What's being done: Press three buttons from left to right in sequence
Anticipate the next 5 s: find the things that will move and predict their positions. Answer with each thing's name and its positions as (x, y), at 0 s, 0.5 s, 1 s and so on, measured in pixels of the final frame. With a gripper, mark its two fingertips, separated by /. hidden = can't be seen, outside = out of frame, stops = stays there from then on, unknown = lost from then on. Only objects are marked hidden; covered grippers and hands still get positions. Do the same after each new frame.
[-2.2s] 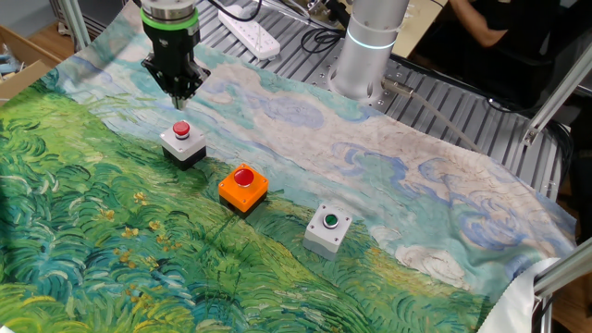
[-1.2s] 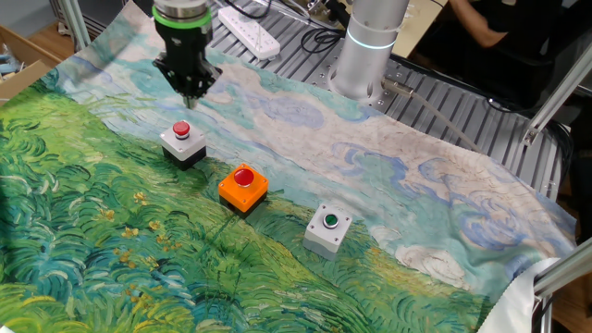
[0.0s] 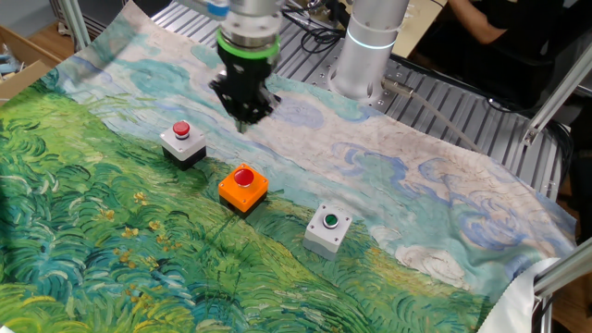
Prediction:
gripper: (244, 129)/(244, 129) (254, 138)/(254, 138) (253, 152)/(253, 152) (246, 163)/(246, 163) (244, 169)/(244, 169) (244, 172)/(244, 172) (245, 171)/(245, 171) (249, 139)/(249, 139) (256, 147)/(256, 147) (274, 154)/(274, 154) (275, 152)/(275, 152)

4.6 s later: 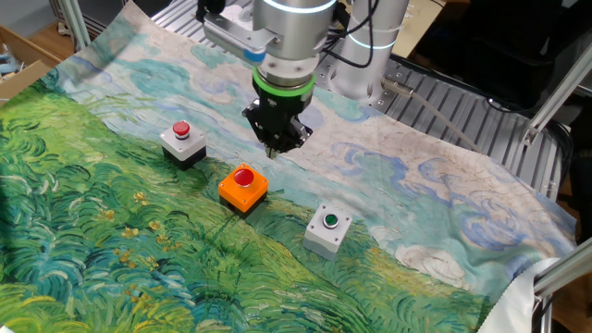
gripper: (274, 154)/(274, 154) (275, 153)/(275, 153) (275, 153)/(275, 153) (275, 153)/(275, 153) (275, 153)/(275, 153) (275, 153)/(275, 153) (275, 153)/(275, 153) (275, 154)/(275, 154) (275, 154)/(275, 154) (276, 153)/(276, 153) (295, 159)/(295, 159)

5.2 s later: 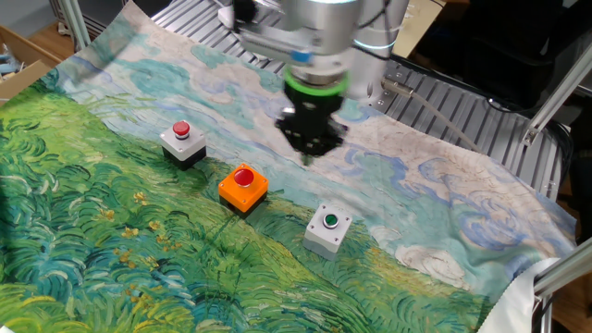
gripper: (314, 163)/(314, 163) (348, 170)/(348, 170) (349, 180)/(349, 180) (349, 195)/(349, 195) (343, 204)/(343, 204) (341, 211)/(341, 211) (339, 216)/(339, 216) (336, 220)/(336, 220) (335, 221)/(335, 221) (336, 219)/(336, 219) (341, 182)/(341, 182)

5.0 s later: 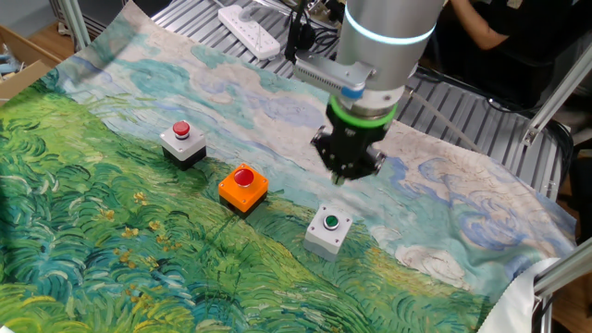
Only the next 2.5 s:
gripper: (340, 185)/(340, 185) (334, 177)/(334, 177) (314, 170)/(314, 170) (315, 168)/(314, 167) (319, 169)/(310, 164) (319, 170)/(310, 165)

